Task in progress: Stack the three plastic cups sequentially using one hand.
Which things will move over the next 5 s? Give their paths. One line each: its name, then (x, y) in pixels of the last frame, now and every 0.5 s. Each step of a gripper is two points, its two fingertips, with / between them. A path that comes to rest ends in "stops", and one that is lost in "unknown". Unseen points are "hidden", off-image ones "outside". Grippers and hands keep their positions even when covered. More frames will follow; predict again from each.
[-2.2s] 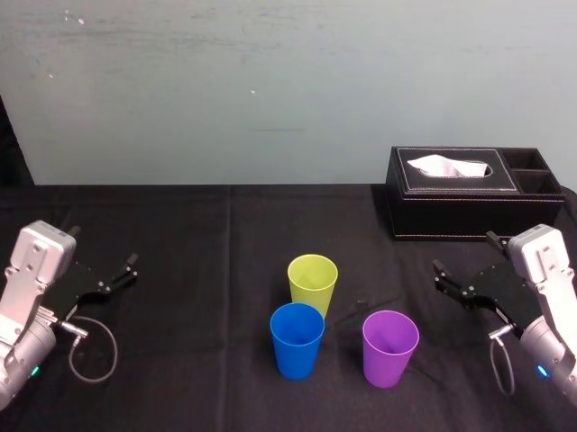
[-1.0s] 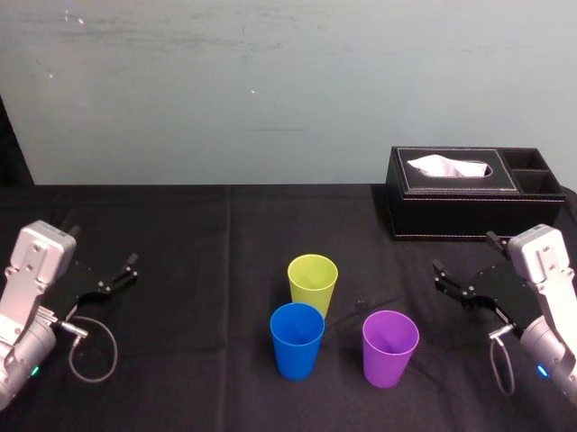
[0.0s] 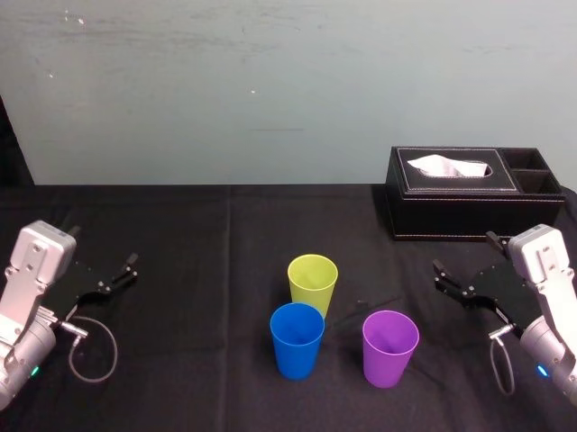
robot's right gripper: (437, 260)/(486, 235) (437, 260)/(486, 235) (437, 260)/(486, 235) (431, 257)/(480, 232) (440, 269)/(490, 244) (453, 320)/(503, 293) (453, 359)/(500, 331) (424, 375)/(469, 343) (404, 378)/(448, 345) (394, 377)/(437, 344) (380, 373)/(423, 342)

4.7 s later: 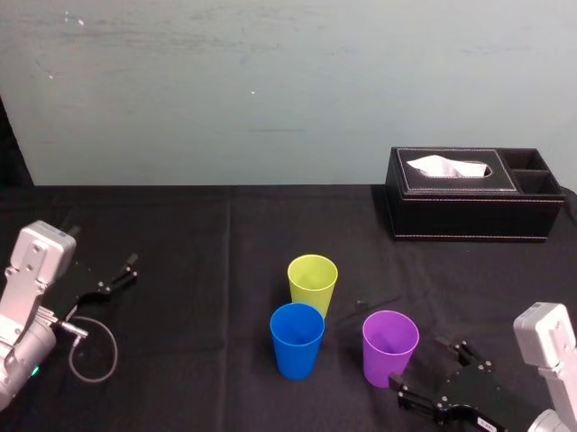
purple plastic cup: (389, 348) (389, 348) (389, 348) (389, 348) (389, 348) (389, 348) (389, 341) (389, 306) (364, 252) (332, 231) (317, 233)
robot's right gripper: (390, 375)/(433, 343) (374, 371)/(416, 339) (365, 366)/(407, 334) (357, 360)/(399, 328) (356, 354)/(400, 325) (355, 353)/(398, 324) (360, 348)/(393, 326) (360, 311)/(392, 291) (336, 246)/(368, 226) (301, 228)/(333, 209) (290, 232)/(320, 213)

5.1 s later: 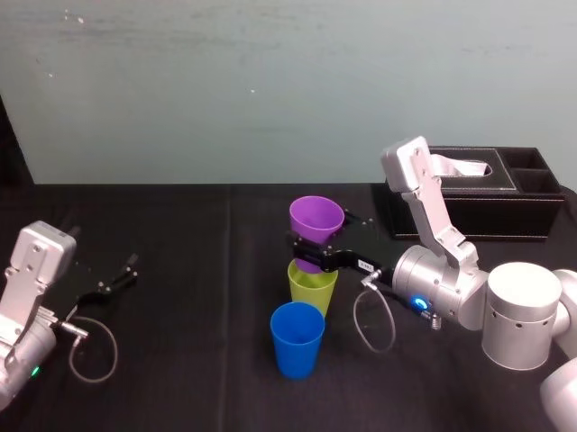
purple plastic cup: (315, 234) (312, 241) (311, 247) (311, 269) (312, 281) stops
robot's right gripper: (289, 233)/(319, 215) (286, 240)/(316, 221) (286, 247)/(316, 229) (284, 249)/(318, 228) (282, 250)/(322, 225) (305, 229)/(348, 206) (353, 278)/(396, 251) (358, 333)/(398, 300) (339, 359)/(377, 320) (313, 371)/(351, 333) (300, 370)/(337, 333)

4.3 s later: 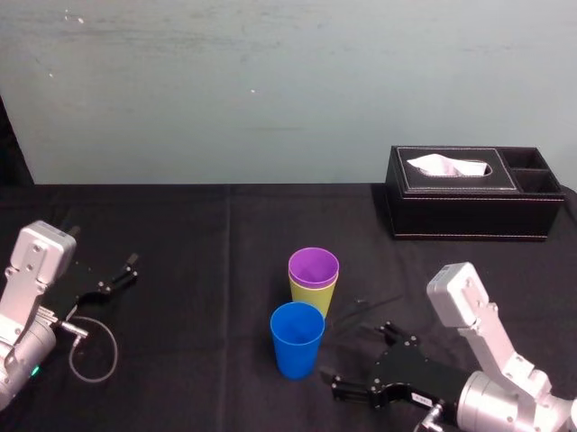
robot's right gripper: (321, 369)/(359, 330) (304, 371)/(341, 334) (292, 368)/(330, 332) (288, 361)/(326, 327) (282, 361)/(321, 328) (276, 358)/(316, 326) (269, 355)/(309, 324) (268, 353)/(309, 323) (264, 350)/(305, 320) stops

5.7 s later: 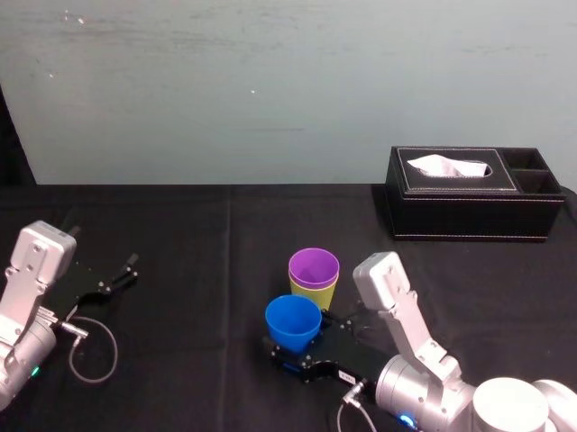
blue plastic cup: (293, 333) (294, 281) (309, 228) (319, 221) (319, 229) (316, 240) (314, 246) (313, 255) (313, 276) stops
robot's right gripper: (265, 339)/(296, 315) (263, 292)/(293, 267) (278, 225)/(309, 205) (293, 221)/(324, 204) (290, 232)/(320, 214) (289, 241)/(319, 224) (287, 249)/(316, 232) (286, 252)/(317, 234) (282, 254)/(323, 230) (305, 224)/(348, 204) (379, 250)/(426, 238)

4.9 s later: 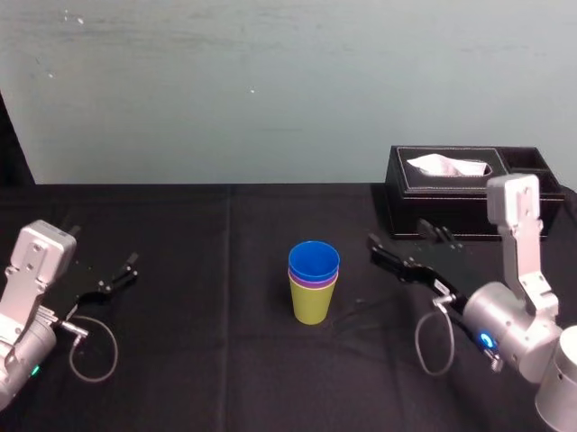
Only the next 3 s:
robot's right gripper: (372, 239)/(419, 227) (384, 272)/(431, 260) (378, 277)/(424, 264) stops

